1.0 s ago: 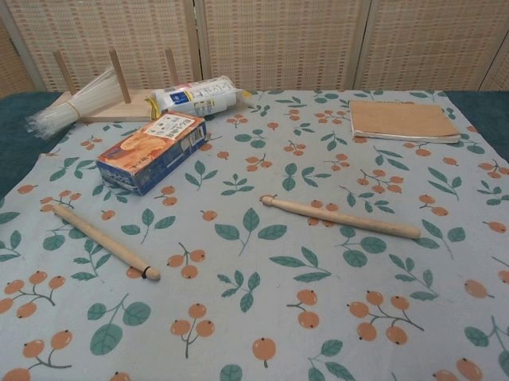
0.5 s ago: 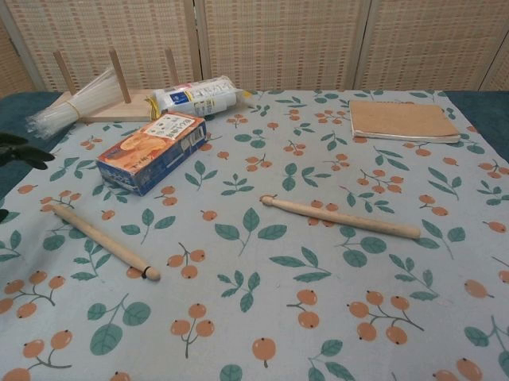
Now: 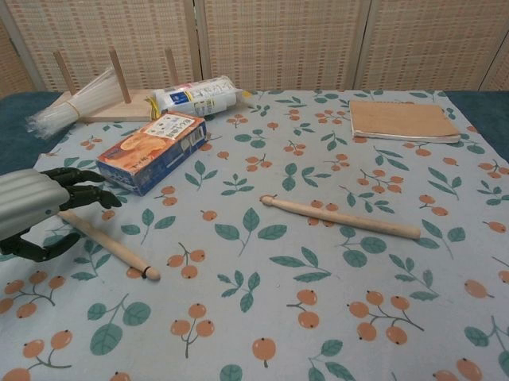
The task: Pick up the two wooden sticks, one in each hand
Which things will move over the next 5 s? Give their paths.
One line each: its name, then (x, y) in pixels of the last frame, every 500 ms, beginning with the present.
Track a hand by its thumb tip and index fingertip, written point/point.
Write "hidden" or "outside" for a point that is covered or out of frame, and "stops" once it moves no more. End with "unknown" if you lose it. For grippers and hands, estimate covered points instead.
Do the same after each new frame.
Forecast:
wooden drumstick with black band: (106, 242) (106, 242) (101, 245) (100, 247) (101, 243) (97, 213) (48, 172) (46, 175) (49, 180) (49, 180) (54, 169)
plain wooden drumstick: (340, 217) (340, 217) (340, 217) (340, 217) (340, 217) (340, 217) (340, 217) (340, 217) (344, 222) (342, 229) (336, 223)
left robot hand: (79, 235)/(120, 205) (77, 236)/(106, 218) (65, 233)/(84, 225) (62, 237)/(82, 225) (60, 237)/(70, 230) (57, 216)/(67, 211) (6, 186)/(11, 176) (7, 187)/(13, 179) (8, 192)/(14, 183) (8, 192)/(14, 183) (15, 184)/(21, 175)
right robot hand: outside outside outside outside outside outside (409, 226)/(376, 175) (364, 235)/(344, 207) (369, 241)/(356, 220) (365, 241)/(358, 226) (359, 237)/(354, 221)

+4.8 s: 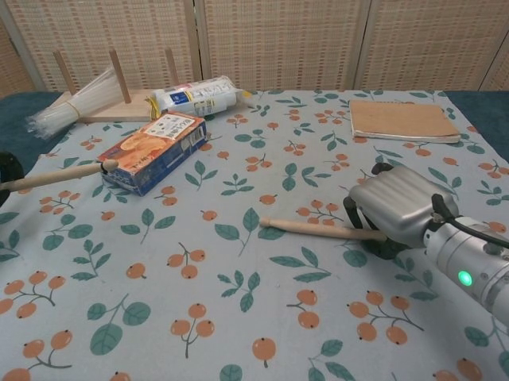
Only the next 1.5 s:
wooden drumstick with black band: (49, 179) (61, 155) (119, 122) (146, 132)
plain wooden drumstick: (342, 232) (327, 210) (239, 176) (214, 163)
left robot hand: (8, 191)/(14, 182) (25, 174)/(30, 166) (76, 159)/(80, 153) (96, 169)/(101, 163)
right robot hand: (363, 242)/(360, 229) (354, 228)/(346, 209) (276, 204)/(270, 183) (252, 193)/(247, 171)

